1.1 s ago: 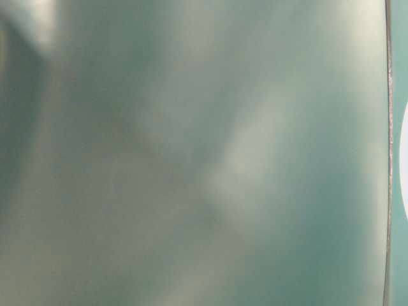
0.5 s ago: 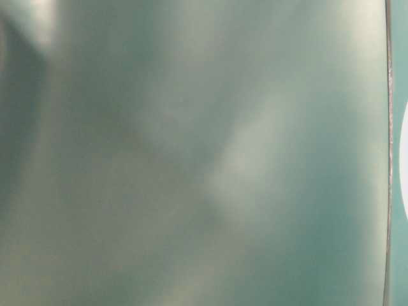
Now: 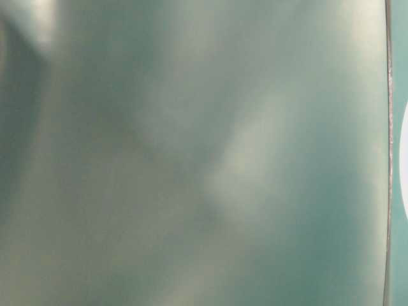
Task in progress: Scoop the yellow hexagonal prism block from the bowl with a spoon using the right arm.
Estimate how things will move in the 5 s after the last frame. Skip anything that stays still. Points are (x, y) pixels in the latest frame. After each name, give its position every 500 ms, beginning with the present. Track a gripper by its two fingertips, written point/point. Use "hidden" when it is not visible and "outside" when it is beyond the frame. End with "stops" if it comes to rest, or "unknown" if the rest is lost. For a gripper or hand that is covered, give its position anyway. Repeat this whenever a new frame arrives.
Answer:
red plastic spoon: hidden hidden hidden hidden hidden hidden hidden (387, 57) (365, 68) (370, 73) (391, 71)
robot's right gripper: outside outside outside outside outside outside outside outside/(360, 6) (303, 40)/(314, 46) (340, 61)/(346, 64) (382, 67)/(382, 66)

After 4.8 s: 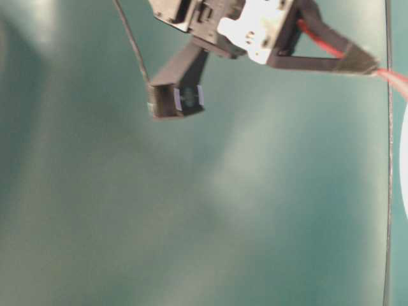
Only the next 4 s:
red plastic spoon: (382, 74) (403, 68) (405, 83) (405, 113) (404, 139) (392, 153) (352, 152) (296, 141) (240, 130)
robot's right gripper: (364, 69)/(366, 70) (399, 71)/(396, 70) outside outside (402, 154)/(397, 145) (377, 166)/(375, 156) (322, 175)/(324, 167) (202, 111)/(214, 113) (192, 95)/(204, 99)

